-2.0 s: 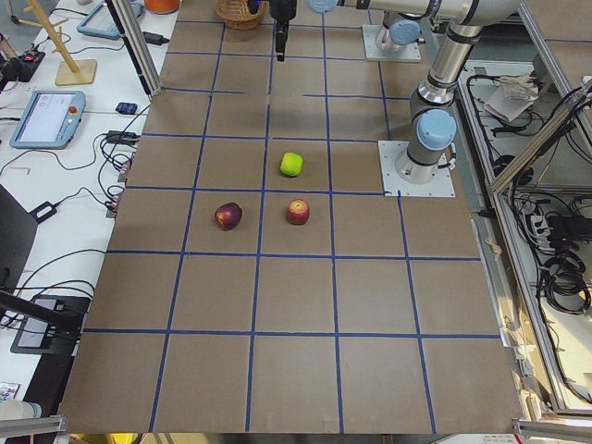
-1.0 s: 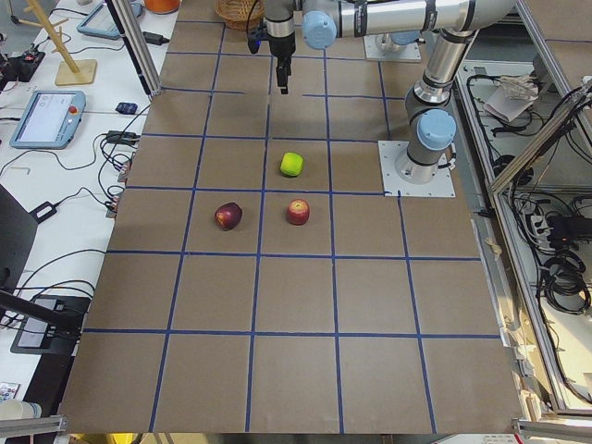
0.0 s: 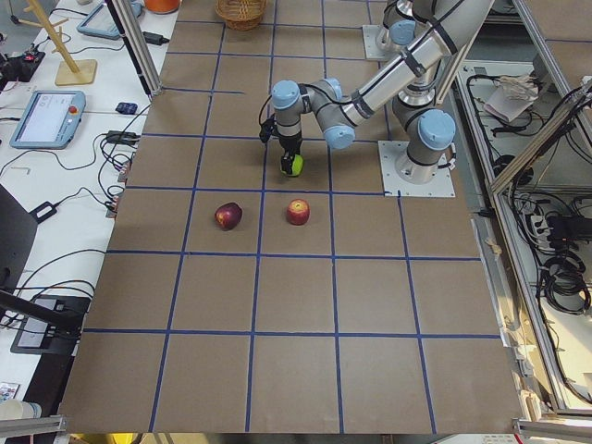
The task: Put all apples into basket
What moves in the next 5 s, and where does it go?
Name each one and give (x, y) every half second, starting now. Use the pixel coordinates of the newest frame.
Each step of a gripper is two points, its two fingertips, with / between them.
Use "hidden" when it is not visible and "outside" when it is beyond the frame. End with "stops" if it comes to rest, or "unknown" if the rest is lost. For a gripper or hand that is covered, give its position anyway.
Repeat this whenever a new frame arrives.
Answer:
green apple: (291, 165) (281, 147) (270, 129) (269, 107) (270, 89) (268, 88) (268, 88) (268, 88) (268, 88) (264, 80) (259, 72)
robot's left gripper: (290, 174)/(297, 156) (287, 176)/(292, 160) (272, 149)/(273, 133) (272, 107)/(268, 94) (274, 98)/(269, 85) (273, 89)/(267, 73) (267, 93)/(263, 76) (266, 133)/(269, 115) (275, 188)/(281, 167) (294, 221)/(299, 200) (297, 223)/(302, 203)
robot's right gripper: outside outside outside outside outside (267, 7)/outside (269, 29)/(269, 19) (274, 64)/(270, 53) (275, 85)/(271, 74) (272, 94)/(268, 83) (264, 92)/(262, 82)

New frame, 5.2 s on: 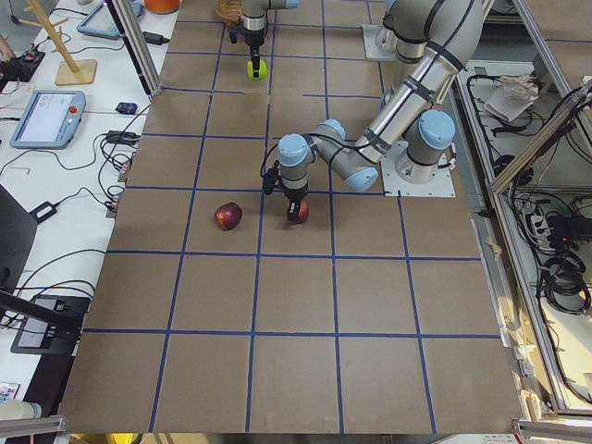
green apple: (257, 69) (246, 12) hidden hidden hidden hidden hidden hidden hidden hidden hidden
red apple: (298, 212) (278, 176) (270, 128) (267, 97) (269, 92) (270, 90) (270, 90) (270, 90) (270, 90) (269, 87) (258, 55)
robot's left gripper: (295, 221)/(300, 202) (273, 181)/(276, 165) (265, 126)/(263, 112) (271, 99)/(265, 87) (274, 96)/(267, 83) (260, 83)/(251, 67) (235, 108)/(234, 89) (223, 169)/(229, 147) (223, 204)/(228, 181) (226, 220)/(227, 197) (229, 227)/(228, 204)
robot's right gripper: (257, 79)/(256, 69) (243, 11)/outside outside outside outside outside (244, 8)/outside (261, 54)/(263, 43) (271, 81)/(275, 69) (273, 93)/(277, 82) (264, 91)/(268, 82)

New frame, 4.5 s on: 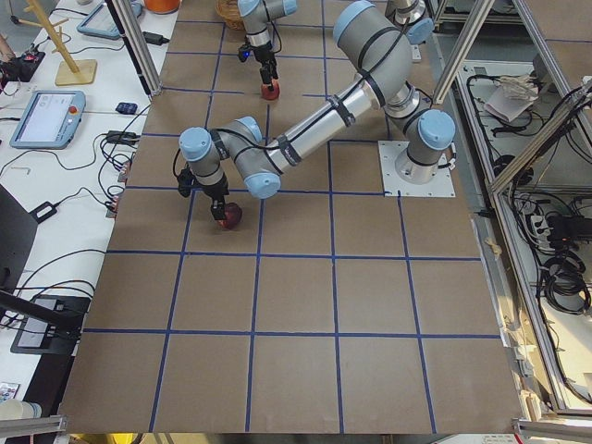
red apple: (270, 90) (259, 58) (248, 27) (242, 6) (244, 1) hidden hidden hidden hidden hidden hidden
dark red apple: (228, 216) (229, 215) (229, 215) (230, 198) (234, 157) (249, 117) (264, 87) (271, 88) stops
robot's left gripper: (225, 218)/(227, 196) (228, 227)/(228, 204) (230, 227)/(229, 205) (228, 217)/(227, 196) (235, 164)/(232, 146) (254, 111)/(245, 97) (270, 92)/(259, 81) (276, 92)/(266, 81) (279, 84)/(271, 69) (289, 73)/(287, 57) (304, 70)/(303, 54)
robot's right gripper: (273, 92)/(277, 81) (266, 92)/(269, 83) (245, 42)/(250, 33) (241, 2)/outside (243, 1)/outside (247, 4)/outside (250, 5)/outside outside (246, 5)/outside (246, 24)/(248, 13) (254, 53)/(258, 40)

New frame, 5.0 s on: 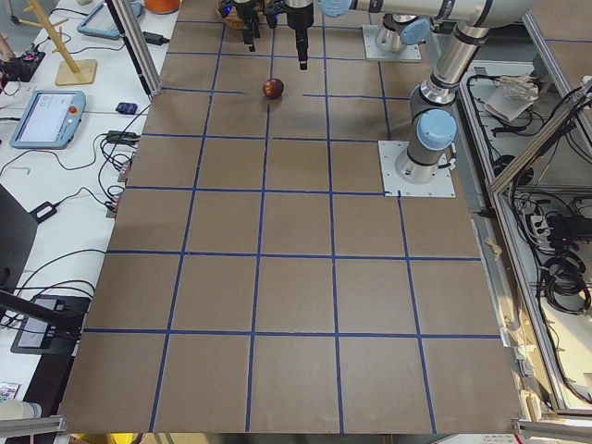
dark red apple: (273, 89) (274, 91) (273, 92) (273, 91) (273, 90) (273, 89) (271, 88) (268, 86) (256, 48) (242, 4) (242, 3)
robot's left gripper: (304, 70)/(303, 54) (285, 74)/(284, 56) (275, 71)/(275, 53) (279, 67)/(280, 50) (285, 71)/(286, 54) (286, 72)/(287, 55) (287, 72)/(287, 54) (287, 71)/(287, 54) (287, 71)/(287, 54) (283, 72)/(284, 55) (284, 73)/(282, 55)
robot's right gripper: (254, 55)/(259, 43) (265, 88)/(270, 75) (273, 97)/(276, 84) (276, 97)/(274, 83) (277, 99)/(274, 85) (275, 96)/(271, 82) (274, 95)/(270, 79) (273, 94)/(269, 79) (260, 72)/(258, 60) (244, 8)/outside outside

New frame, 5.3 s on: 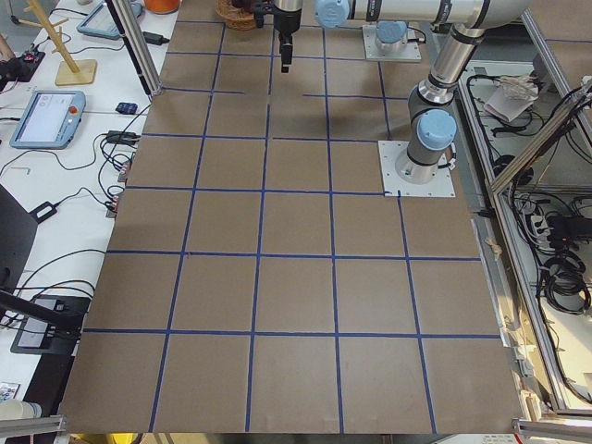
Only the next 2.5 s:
robot's right gripper: (242, 5)/outside (242, 2)/outside outside outside outside outside

